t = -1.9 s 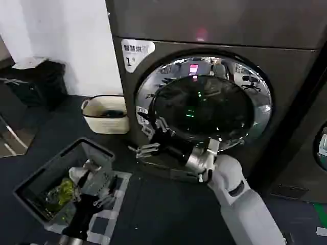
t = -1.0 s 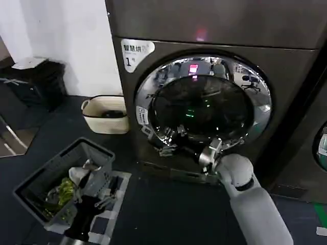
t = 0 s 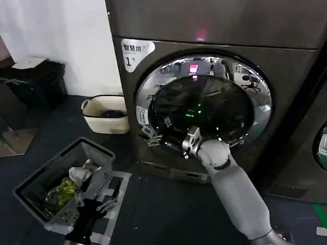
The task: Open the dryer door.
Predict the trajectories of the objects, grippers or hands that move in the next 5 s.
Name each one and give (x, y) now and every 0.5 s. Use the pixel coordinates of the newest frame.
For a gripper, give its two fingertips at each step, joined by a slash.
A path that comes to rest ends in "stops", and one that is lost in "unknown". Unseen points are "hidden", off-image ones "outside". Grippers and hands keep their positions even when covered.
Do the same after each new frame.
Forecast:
round chrome-rimmed dryer door: (203, 104) (203, 107) (202, 110) (202, 114) (203, 120) (204, 127) (206, 133) (207, 136) (209, 139) (211, 143) (213, 146)
left gripper: (92, 176)/(121, 179) (89, 173)/(118, 178) (86, 170)/(114, 176) (84, 167)/(112, 173) (87, 160)/(112, 168) (90, 154)/(113, 162) (95, 147)/(116, 157) (109, 139)/(126, 151) (124, 136)/(139, 151) (140, 139)/(154, 158) (157, 142)/(168, 166)
right gripper: (153, 117)/(138, 135) (151, 122)/(138, 145) (148, 127)/(137, 154) (146, 133)/(138, 165) (149, 143)/(142, 180) (152, 153)/(147, 195) (157, 162)/(153, 207) (171, 164)/(167, 208) (179, 166)/(175, 209) outside outside

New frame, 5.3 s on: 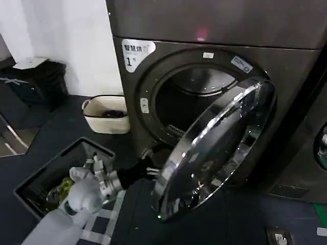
round chrome-rimmed dryer door: (215, 148) (242, 157) (269, 167) (288, 169) (304, 169) (316, 163) (323, 157) (324, 155) stops
left gripper: (167, 144)/(177, 170) (194, 152)/(208, 178) (220, 160)/(238, 186) (250, 163)/(265, 193) (276, 164)/(290, 196) (289, 156)/(306, 186) (295, 150)/(315, 180) (298, 148)/(318, 179) (305, 146)/(326, 180) (282, 149)/(302, 184) (230, 148)/(245, 176)

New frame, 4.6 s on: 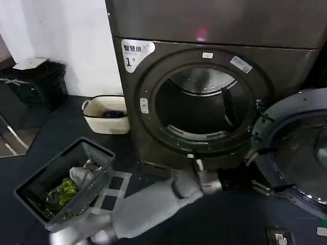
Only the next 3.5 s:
left gripper: (276, 150)/(295, 185) (218, 147)/(233, 174) (171, 153)/(181, 179) (123, 159)/(128, 183) (90, 163)/(89, 188) (68, 158)/(64, 188) (54, 159)/(50, 191) (52, 159)/(48, 192)

